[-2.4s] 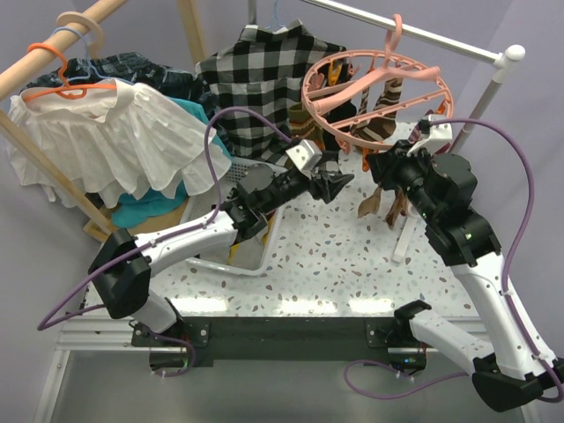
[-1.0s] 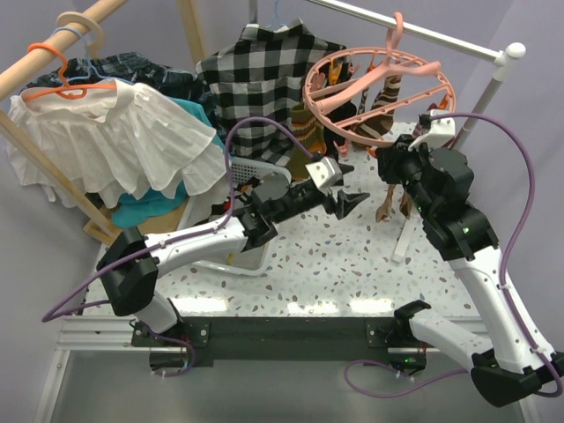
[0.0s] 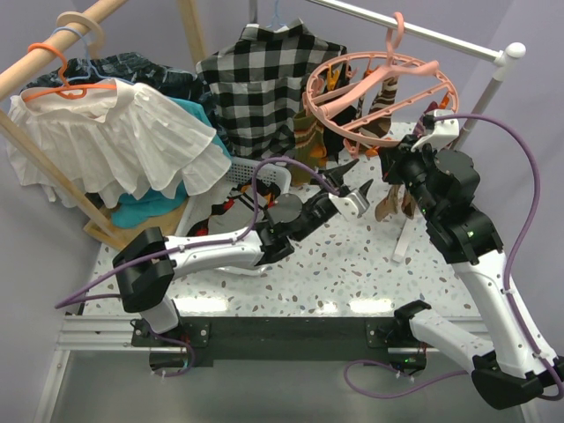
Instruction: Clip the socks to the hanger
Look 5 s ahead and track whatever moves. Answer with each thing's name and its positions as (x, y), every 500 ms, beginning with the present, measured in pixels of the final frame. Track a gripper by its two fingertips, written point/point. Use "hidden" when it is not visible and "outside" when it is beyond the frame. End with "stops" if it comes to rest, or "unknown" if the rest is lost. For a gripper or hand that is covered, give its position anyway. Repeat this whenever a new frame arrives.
robot's left gripper: (359, 160)/(372, 178) (365, 156)/(378, 172) (366, 145)/(375, 154) (370, 149)/(374, 153) (369, 150)/(373, 154) (369, 151)/(373, 155) (369, 152)/(373, 156) (363, 154)/(373, 164) (336, 154)/(360, 177) (269, 162)/(296, 175) (239, 186)/(261, 190)
robot's right gripper: (382, 148)/(382, 148) (382, 148)/(382, 148) (382, 149)/(382, 149) (378, 149)/(387, 149) (371, 149)/(388, 148) (363, 150)/(382, 148) (363, 147)/(374, 146) (362, 147)/(372, 146) stops

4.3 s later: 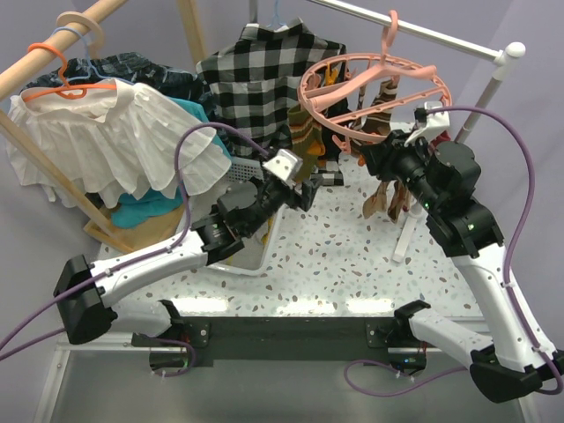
grey sock with black stripes: (227, 226) (227, 226) (227, 226) (227, 226) (227, 226) (228, 223) (256, 196) (310, 191) (336, 193) (337, 189) (341, 187)
white blouse on orange hanger: (115, 141) (115, 141) (115, 141) (113, 142) (112, 143) (109, 144) (116, 149) (111, 161) (104, 167) stops
robot's left gripper: (296, 159)/(322, 177) (242, 175)/(265, 181) (240, 193)/(258, 195) (245, 197)/(249, 197) (243, 201)/(250, 201) (243, 198)/(243, 198) (249, 177)/(249, 177) (316, 169)/(316, 169) (338, 173)/(338, 173) stops

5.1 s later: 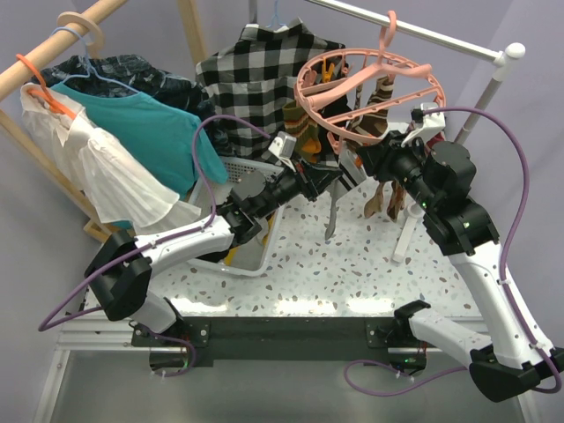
grey sock with black stripes: (342, 187) (344, 186) (345, 185) (358, 192) (361, 190) (357, 191) (355, 190) (355, 189) (364, 197) (382, 187) (385, 188)
robot's left gripper: (341, 170)/(341, 170) (344, 167)/(344, 167) (347, 165)/(347, 165) (342, 163)/(350, 170) (318, 152)/(338, 173) (335, 142)/(350, 165) (345, 148)/(352, 160) (336, 150)/(340, 156) (344, 158)/(348, 162) (349, 161)/(352, 165) (355, 164)/(358, 168)
robot's right gripper: (359, 148)/(366, 148) (357, 148)/(364, 148) (359, 148)/(366, 147) (357, 148)/(379, 146) (367, 145)/(398, 146) (370, 146)/(401, 146) (370, 146)/(402, 146) (368, 152)/(399, 149) (346, 158)/(369, 149) (359, 150)/(371, 149) (365, 150)/(375, 151)

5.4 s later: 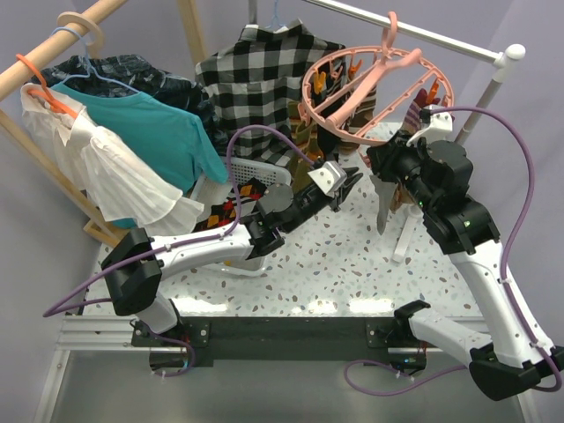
robot's left gripper: (359, 169)/(362, 173) (350, 159)/(368, 180) (357, 152)/(372, 168) (362, 158)/(365, 162) (360, 157)/(363, 160) (359, 157)/(363, 161) (358, 157)/(364, 163) (317, 154)/(339, 170) (254, 186)/(270, 189) (239, 199)/(248, 199) (241, 199)/(241, 199)
robot's right gripper: (371, 149)/(375, 149) (373, 149)/(373, 149) (373, 149)/(373, 149) (369, 150)/(377, 151) (361, 155)/(383, 153) (351, 152)/(371, 150) (360, 148)/(363, 148) stops

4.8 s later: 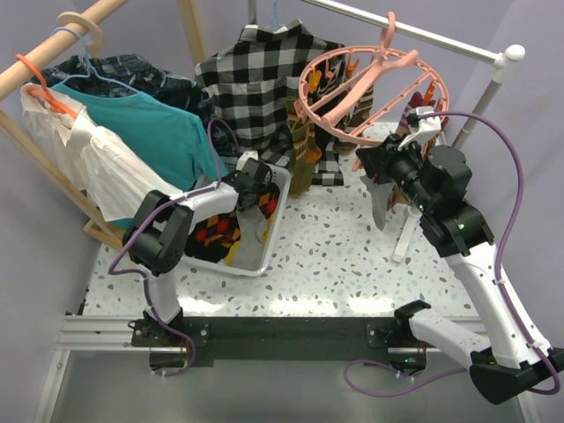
grey sock with black stripes: (250, 238) (248, 238) (246, 238) (246, 236) (245, 232) (244, 229) (249, 211) (281, 166) (308, 196) (329, 204) (331, 196)
robot's left gripper: (242, 199)/(243, 199) (242, 182)/(242, 182) (239, 223)/(244, 223) (235, 215)/(249, 214) (240, 217)/(246, 217) (242, 208)/(242, 208) (242, 176)/(242, 176) (281, 136)/(281, 136) (322, 170)/(322, 170) (336, 186)/(336, 186) (343, 170)/(343, 170)

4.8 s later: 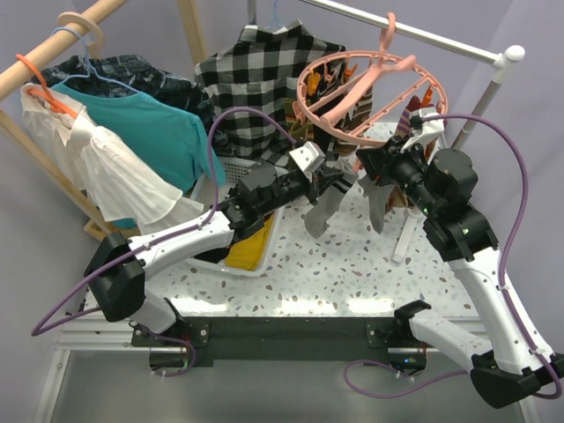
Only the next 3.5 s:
grey sock with black stripes: (330, 197) (335, 194) (337, 189) (339, 193) (365, 177) (350, 196) (353, 184) (347, 198)
white blouse on orange hanger: (107, 167) (107, 167) (107, 167) (107, 167) (107, 167) (105, 165) (97, 164) (95, 163)
robot's left gripper: (342, 172)/(342, 172) (346, 169)/(346, 169) (349, 162)/(349, 162) (350, 160)/(351, 161) (312, 148)/(338, 172) (212, 172)/(248, 184) (166, 210)/(201, 213) (150, 226)/(183, 223)
robot's right gripper: (360, 151)/(363, 150) (358, 151)/(361, 150) (357, 151)/(360, 150) (347, 156)/(374, 148) (379, 161)/(416, 151) (429, 201)/(471, 200) (434, 220)/(476, 222) (424, 223)/(464, 225)

